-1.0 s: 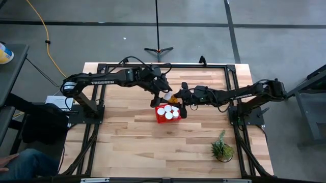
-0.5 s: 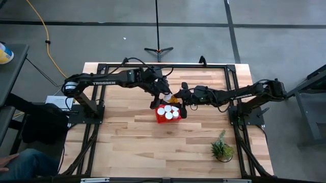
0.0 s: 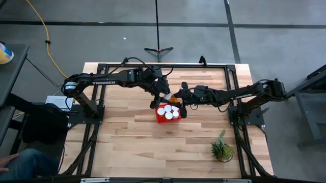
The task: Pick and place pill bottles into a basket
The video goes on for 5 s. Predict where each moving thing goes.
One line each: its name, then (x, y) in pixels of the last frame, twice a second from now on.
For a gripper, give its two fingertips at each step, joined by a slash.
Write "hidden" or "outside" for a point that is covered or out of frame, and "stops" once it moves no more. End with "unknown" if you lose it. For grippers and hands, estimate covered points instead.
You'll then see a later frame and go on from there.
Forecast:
amber pill bottle with white cap: (171, 98) (172, 98) (172, 97) (173, 97) (171, 96) (168, 99) (165, 107) (162, 114) (162, 115) stops
robot's left gripper: (172, 95)/(170, 103) (172, 95)/(170, 103) (173, 94)/(171, 102) (173, 93)/(171, 101) (172, 90)/(170, 99) (168, 94)/(168, 102) (165, 103)/(164, 111) (162, 110)/(161, 118) stops
robot's right gripper: (168, 103)/(168, 97) (168, 103)/(169, 95) (170, 106)/(171, 97) (175, 104)/(177, 95) (186, 90)/(190, 82) (198, 79)/(204, 73) (200, 76)/(207, 70) stops

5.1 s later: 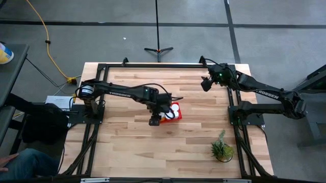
robot's left gripper: (161, 112)/(160, 120) (162, 112)/(160, 121) (163, 105)/(162, 114) (173, 90)/(174, 91) (143, 94)/(143, 95) (133, 99)/(132, 100) (133, 101)/(133, 102) (129, 101)/(129, 102) (128, 102)/(128, 103) (129, 104)/(129, 105) (129, 103)/(129, 105)
robot's right gripper: (201, 77)/(208, 71) (201, 77)/(208, 71) (200, 78)/(206, 72) (194, 83)/(198, 76) (190, 82)/(193, 75) (185, 93)/(186, 89) (199, 98)/(199, 98) (209, 101)/(209, 101) (205, 102)/(205, 102) stops

